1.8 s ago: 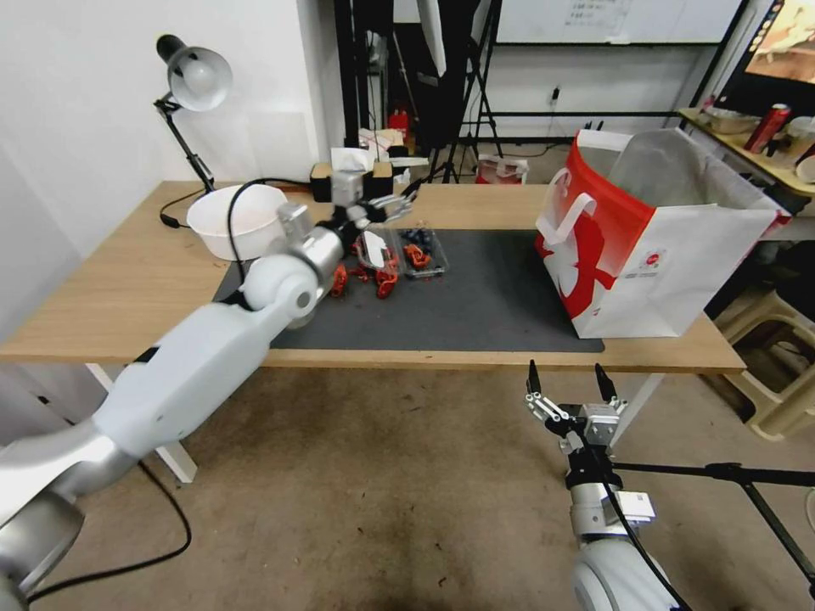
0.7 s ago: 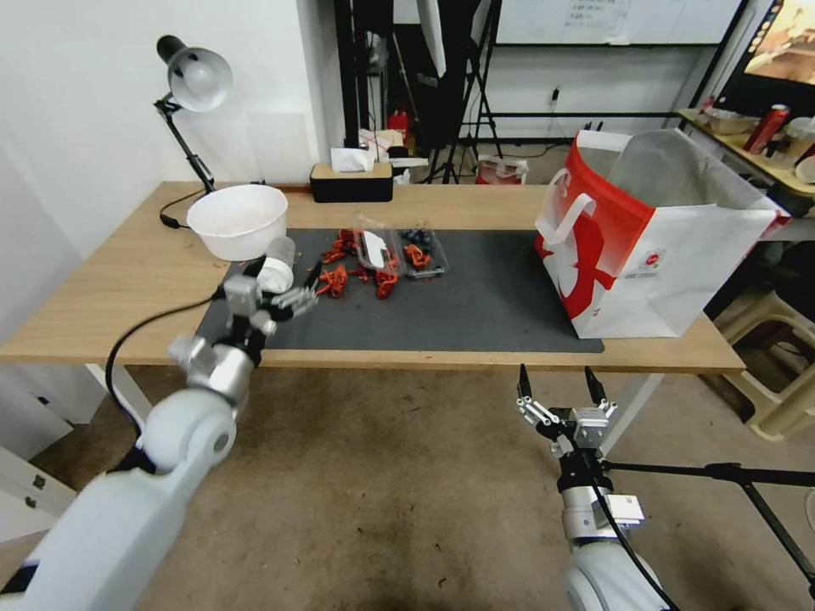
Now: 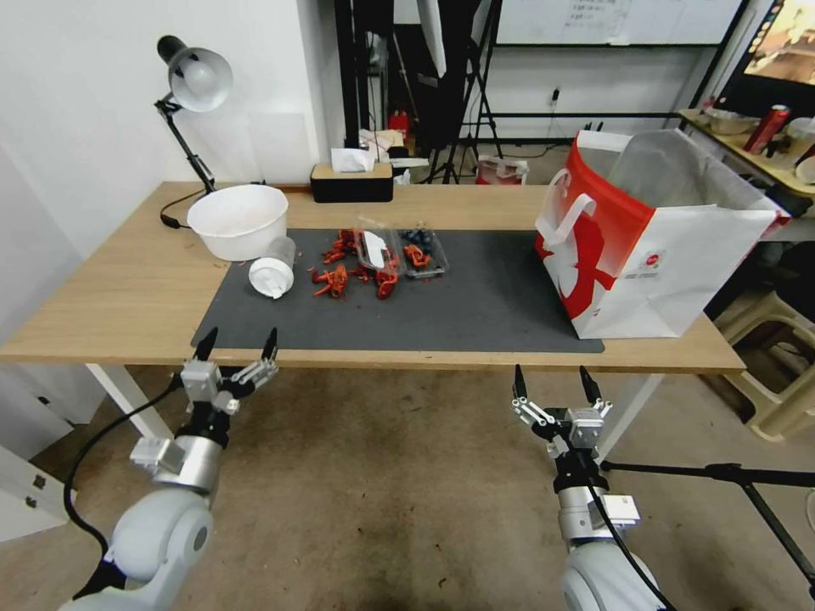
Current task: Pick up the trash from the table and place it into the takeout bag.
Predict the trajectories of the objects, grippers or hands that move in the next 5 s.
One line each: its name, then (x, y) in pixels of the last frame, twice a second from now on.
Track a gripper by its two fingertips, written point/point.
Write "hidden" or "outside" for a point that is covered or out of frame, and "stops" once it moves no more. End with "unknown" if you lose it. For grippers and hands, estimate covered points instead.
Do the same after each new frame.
clear plastic cup with white lid: (274, 266) (274, 266) (274, 266) (274, 266) (274, 266) (274, 266) (273, 266) (273, 265) (288, 252) (325, 207) (418, 143)
robot's left gripper: (218, 331)/(275, 332) (218, 340)/(274, 341) (233, 314)/(288, 318) (237, 291)/(288, 291) (236, 275)/(284, 271) (243, 273)/(289, 267) (250, 274)/(295, 268) (258, 272)/(289, 269) (270, 264)/(298, 265) (301, 219)/(328, 225) (385, 148)/(413, 161)

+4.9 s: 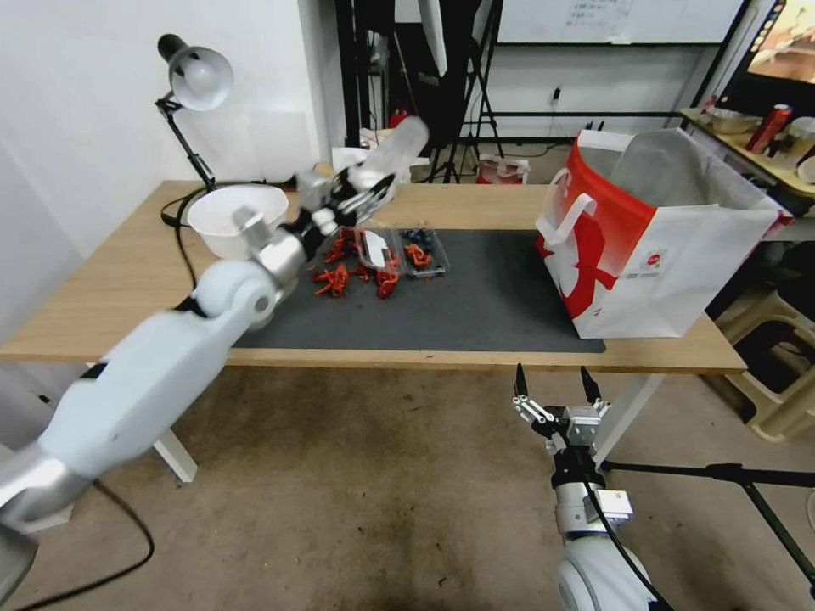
clear plastic cup with white lid: (390, 153) (531, 103) (644, 94) (671, 143) (639, 184) (622, 204) stops
robot's left gripper: (367, 164)/(394, 176) (514, 102)/(546, 118) (620, 96)/(651, 114) (662, 127)/(697, 149) (643, 107)/(703, 139) (550, 87)/(610, 101) (446, 138)/(497, 141) (356, 192)/(400, 191) (308, 221)/(353, 222) (268, 256)/(316, 258) (240, 296)/(291, 301)

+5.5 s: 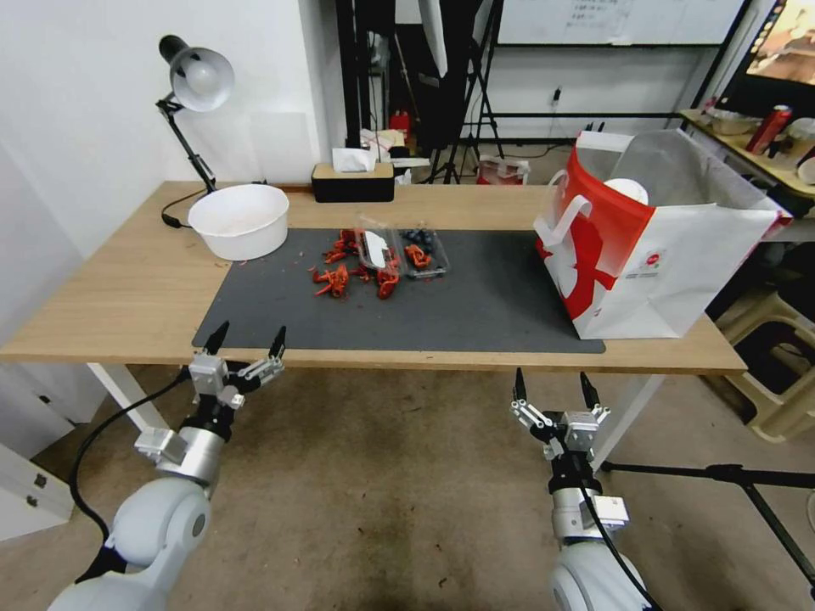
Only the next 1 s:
robot's left gripper: (230, 324)/(284, 329) (219, 358)/(273, 361) (217, 362)/(271, 364)

